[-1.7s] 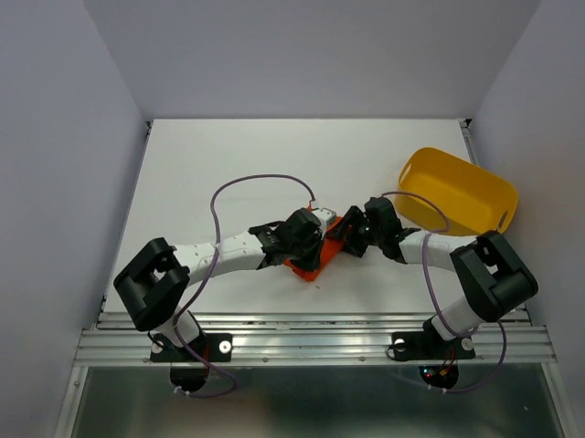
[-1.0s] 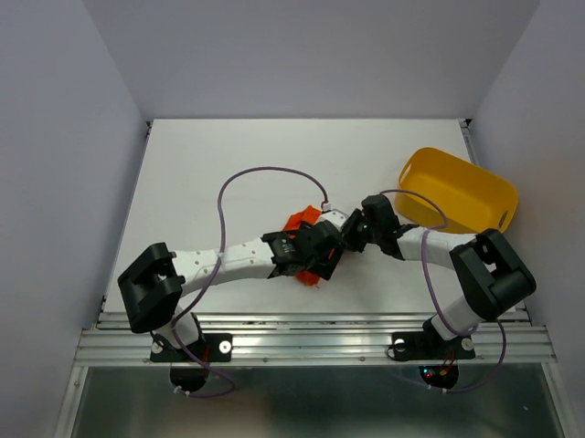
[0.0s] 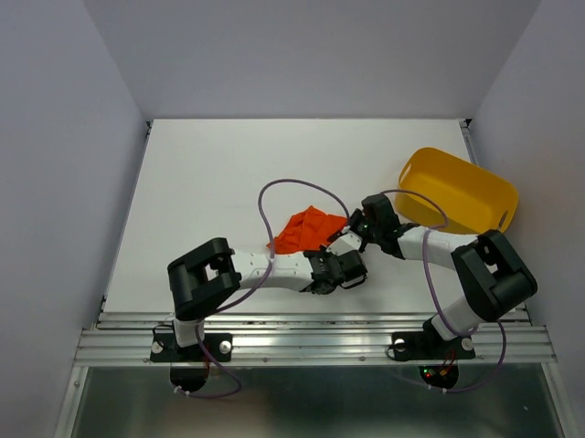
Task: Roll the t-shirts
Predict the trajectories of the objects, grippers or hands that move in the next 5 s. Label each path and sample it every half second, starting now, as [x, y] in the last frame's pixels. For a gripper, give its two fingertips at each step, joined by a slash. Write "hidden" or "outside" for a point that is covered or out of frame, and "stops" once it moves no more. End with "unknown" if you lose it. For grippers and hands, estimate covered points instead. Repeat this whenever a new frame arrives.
robot's left gripper: [319, 270]/[319, 270] [316, 258]/[317, 258] [318, 252]/[319, 252] [312, 250]/[313, 249] [308, 248]/[309, 247] [293, 246]/[302, 243] [278, 222]/[278, 222] [293, 234]/[293, 234] [294, 243]/[294, 243] [290, 239]/[290, 239] [281, 236]/[281, 236]
robot's right gripper: [327, 241]/[329, 243] [329, 233]/[344, 245] [339, 223]/[357, 236] [345, 230]/[349, 232] [327, 229]/[327, 229] [316, 223]/[316, 223] [315, 220]/[315, 220] [320, 207]/[320, 207] [322, 210]/[322, 210] [324, 211]/[324, 211] [333, 227]/[333, 227]

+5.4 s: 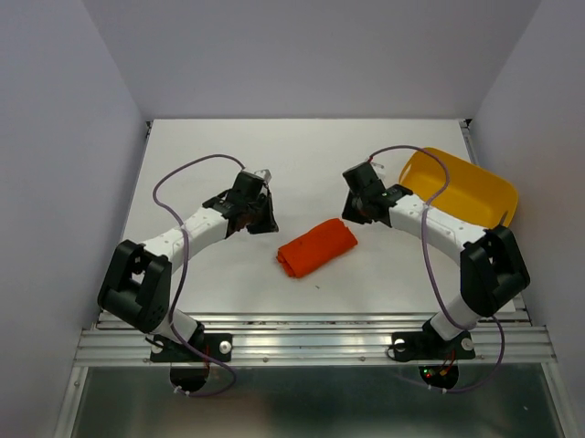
orange-red t-shirt: [316, 247] [316, 247] [316, 247] [316, 247] [316, 247] [316, 247] [316, 248] [303, 253] [294, 256] [298, 254] [303, 252]
yellow plastic basket: [457, 195] [456, 198] [455, 197] [438, 201] [417, 202] stops
robot's left gripper: [278, 229]/[278, 229] [274, 226]/[274, 226] [273, 230]/[273, 230] [273, 237]/[273, 237] [271, 239]/[277, 238] [262, 246]/[279, 240] [252, 254]/[270, 245] [247, 253]/[268, 242] [246, 268]/[269, 256] [265, 268]/[284, 258] [268, 266]/[285, 257]
robot's right gripper: [347, 216]/[348, 216] [381, 165]/[409, 177] [371, 180]/[398, 188] [352, 188]/[379, 193] [333, 193]/[361, 193] [336, 218]/[364, 216] [322, 237]/[350, 234] [300, 256]/[327, 253] [313, 236]/[342, 239] [320, 243]/[346, 248] [317, 247]/[340, 252]

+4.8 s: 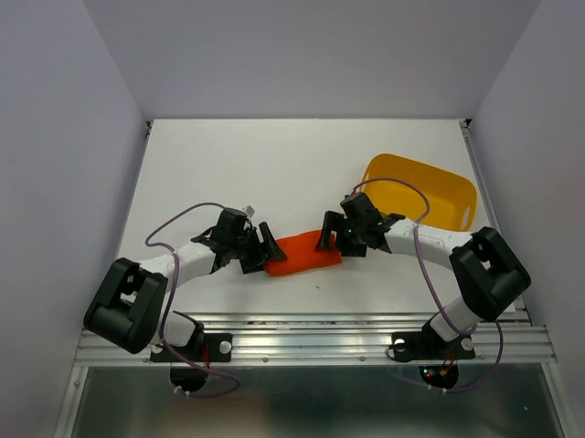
orange-red t-shirt: [303, 253] [304, 252] [301, 250] [309, 212] [314, 204] [317, 236] [324, 258] [327, 267] [327, 267] [331, 267] [333, 268]
robot's left gripper: [268, 266]/[285, 257] [270, 265]/[281, 259] [276, 258]/[276, 258] [280, 216]/[280, 216] [290, 192]/[290, 192] [290, 234]/[290, 234] [298, 261]/[299, 261] [288, 261]/[303, 259] [291, 249]/[293, 249] [298, 259]/[298, 259] [293, 250]/[294, 250]
robot's right gripper: [316, 248]/[340, 253] [321, 248]/[332, 251] [322, 247]/[325, 248] [330, 215]/[334, 215] [340, 201]/[344, 202] [342, 237]/[345, 238] [349, 262]/[352, 263] [353, 263]/[374, 269] [359, 250]/[361, 250] [359, 265]/[359, 265] [362, 252]/[362, 252]

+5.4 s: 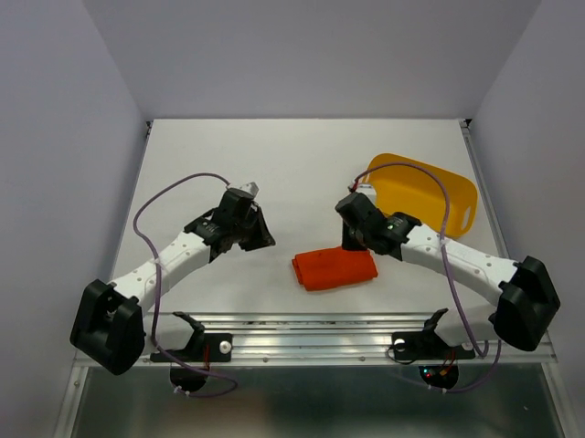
robot's left gripper: [272, 243]/[274, 242] [243, 239]/[244, 238] [238, 244]/[240, 242] [253, 265]/[271, 253] [277, 273]/[293, 262] [278, 275]/[295, 263] [289, 273]/[307, 262] [299, 268]/[317, 259] [306, 270]/[323, 261] [314, 265]/[318, 263] [306, 264]/[310, 263]
robot's right gripper: [343, 241]/[345, 241] [296, 275]/[314, 265] [308, 277]/[310, 276] [313, 271]/[314, 270] [307, 275]/[315, 272] [306, 265]/[331, 258] [357, 244]/[385, 250] [357, 258]/[379, 264] [354, 261]/[368, 265] [350, 261]/[371, 267] [352, 255]/[378, 264]

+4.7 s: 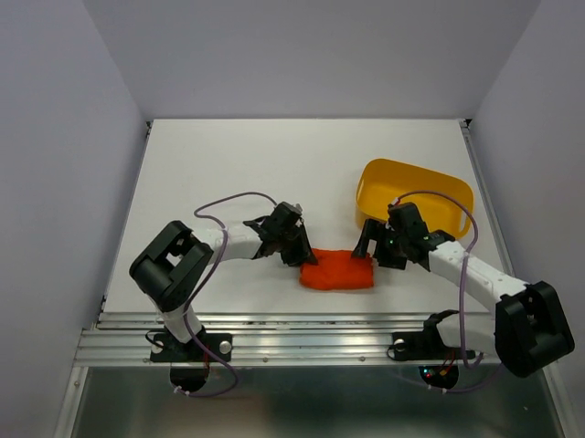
orange-red t-shirt: [336, 270] [328, 272] [326, 273] [325, 273] [324, 274] [319, 276] [318, 276] [321, 257] [345, 214] [381, 194] [401, 211]
robot's left gripper: [311, 264]/[315, 262] [303, 265]/[307, 264] [303, 265]/[307, 264] [302, 265]/[306, 264] [300, 265]/[305, 265] [296, 267]/[301, 267] [296, 268]/[300, 267] [297, 254]/[302, 253] [319, 201]/[324, 200] [366, 174]/[371, 174] [389, 198]/[393, 198]
robot's right gripper: [351, 256]/[376, 264] [350, 264]/[374, 276] [345, 268]/[358, 275] [347, 253]/[369, 263] [346, 260]/[369, 270] [339, 276]/[360, 289] [337, 275]/[343, 279] [340, 254]/[344, 256] [360, 215]/[365, 218] [408, 192]/[413, 194] [428, 216]/[433, 219]

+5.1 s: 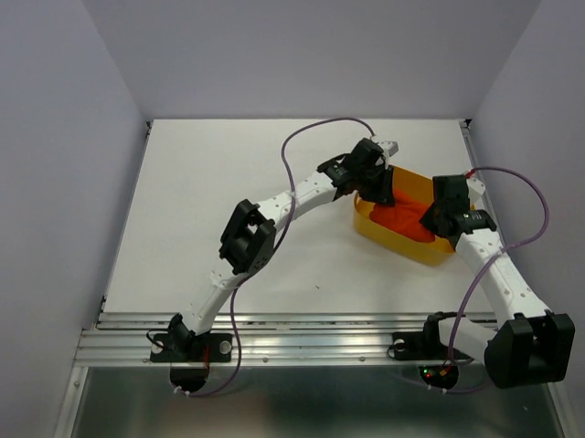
orange-red t-shirt: [403, 217] [400, 225] [398, 228] stops
robot's left gripper: [389, 202]/[393, 203] [387, 213]/[391, 214] [383, 222]/[387, 223] [373, 220]/[388, 224] [366, 217]/[383, 221] [371, 199]/[389, 203] [356, 202]/[371, 207] [350, 247]/[364, 253] [357, 245]/[369, 250] [361, 240]/[374, 245] [357, 237]/[371, 243]
robot's right gripper: [428, 220]/[433, 224] [422, 235]/[427, 238] [419, 245]/[424, 248] [418, 241]/[428, 247] [422, 220]/[444, 234] [412, 207]/[431, 220] [400, 209]/[418, 220] [396, 214]/[413, 224] [392, 215]/[410, 224] [391, 216]/[409, 224] [398, 198]/[425, 210]

